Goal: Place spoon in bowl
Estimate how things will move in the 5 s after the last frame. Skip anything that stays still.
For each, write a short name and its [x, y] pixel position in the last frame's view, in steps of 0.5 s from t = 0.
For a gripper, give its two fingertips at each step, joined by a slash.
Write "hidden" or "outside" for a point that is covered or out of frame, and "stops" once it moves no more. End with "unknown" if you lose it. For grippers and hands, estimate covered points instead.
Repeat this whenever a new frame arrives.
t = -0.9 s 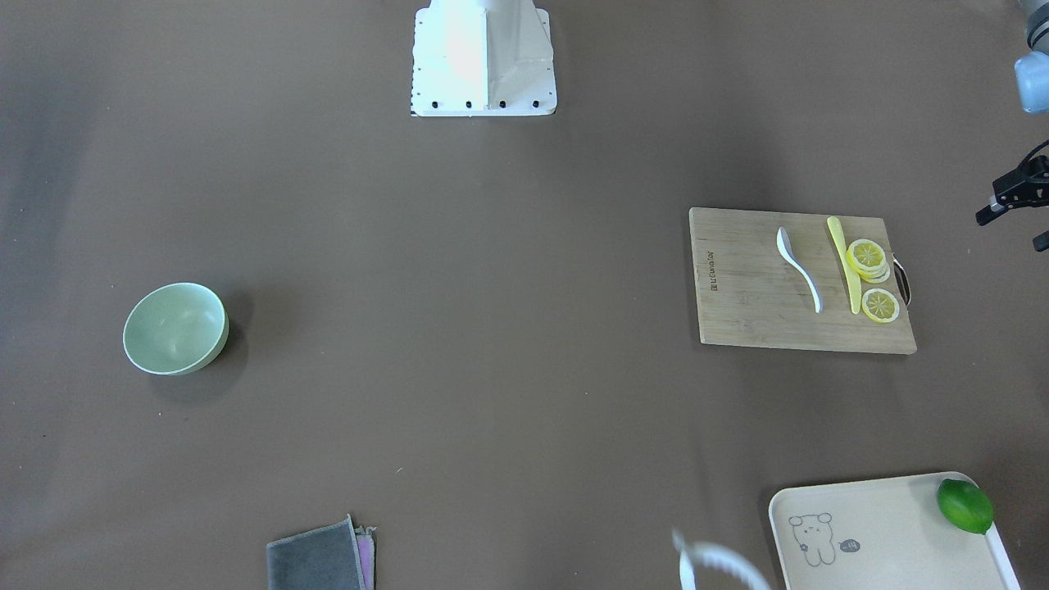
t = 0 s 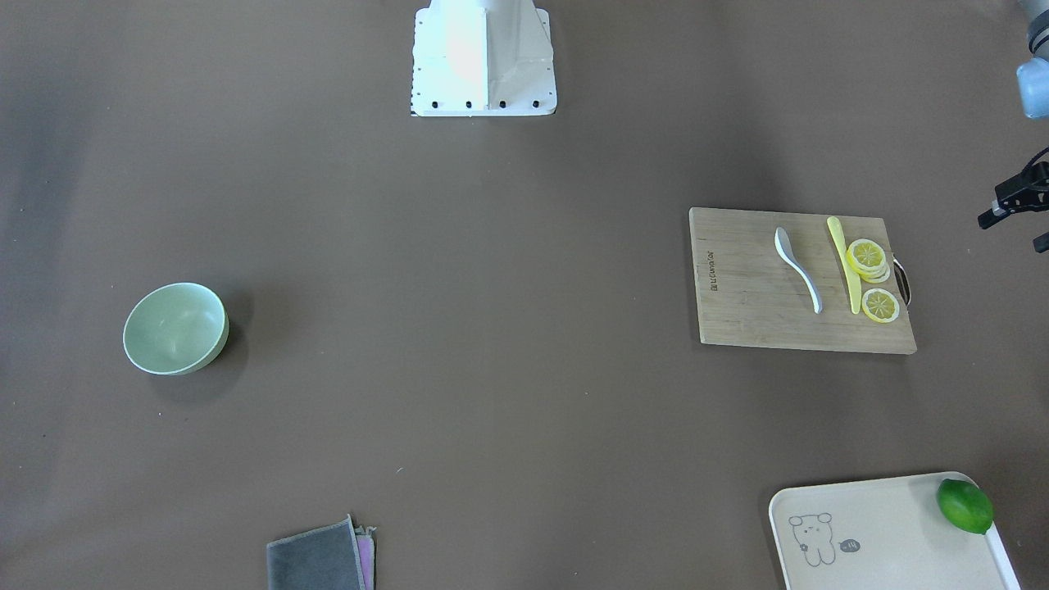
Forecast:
pale green bowl: [175, 328] [175, 328] [175, 328] [175, 328] [175, 328] [175, 328] [175, 328] [206, 329] [266, 331] [340, 319] [399, 306]
white soup spoon: [798, 269] [798, 269] [797, 269] [796, 269] [795, 269] [793, 269] [791, 269] [790, 269] [790, 269] [792, 269] [772, 268]
robot's left gripper: [1033, 247]/[982, 225] [1035, 249]/[984, 227] [1047, 257]/[992, 236] [1045, 255]/[991, 236] [986, 257]/[935, 246] [911, 278]/[859, 273] [862, 284]/[811, 281] [844, 288]/[793, 289] [832, 286]/[787, 292] [830, 294]/[795, 298] [813, 298]/[802, 299]
robot's right gripper: outside outside outside outside outside [113, 311]/[52, 320] [144, 331]/[93, 336] [147, 330]/[129, 332] [214, 333]/[211, 333] [309, 320]/[306, 320] [347, 310]/[344, 310]

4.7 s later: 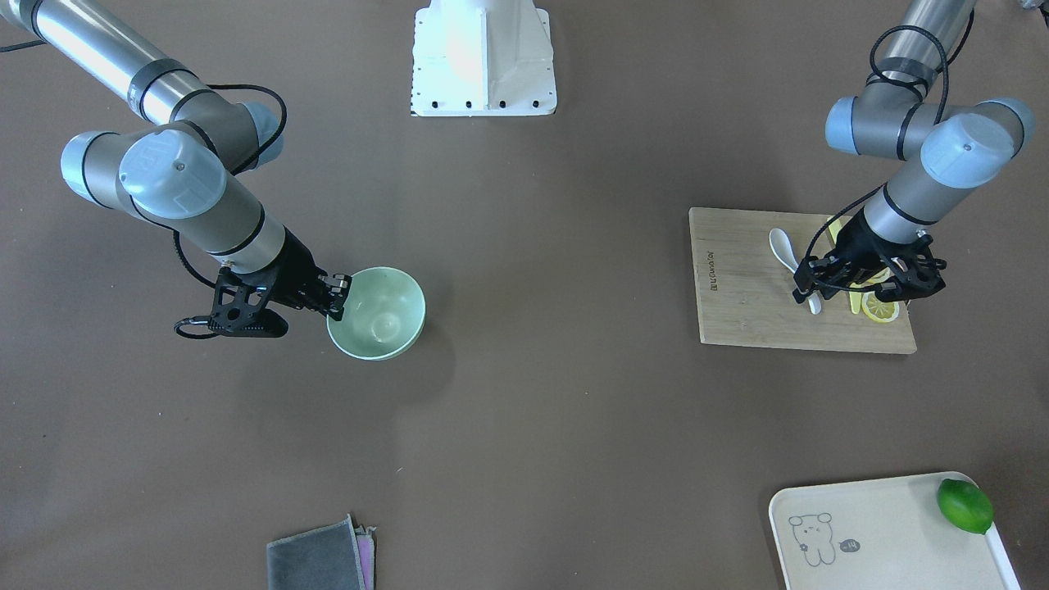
pale green bowl: [375, 313] [420, 299] [460, 286] [474, 283] [485, 280] stops
white soup spoon: [793, 269] [753, 267] [706, 265] [598, 260] [511, 260] [503, 279] [495, 299] stops
robot's left gripper: [825, 296]/[796, 299] [805, 296]/[796, 297] [721, 301]/[711, 301] [600, 286]/[589, 286] [515, 292]/[504, 292] [526, 304]/[491, 302] [618, 325]/[560, 321] [827, 281]/[771, 266] [956, 232]/[899, 212] [987, 223]/[928, 207] outside/[998, 188]
robot's right gripper: [332, 314]/[330, 314] [361, 306]/[359, 306] [420, 288]/[418, 287] [450, 271]/[422, 271] [370, 266]/[315, 266] [320, 270]/[265, 270] [239, 284]/[182, 287] [44, 279]/outside outside outside outside

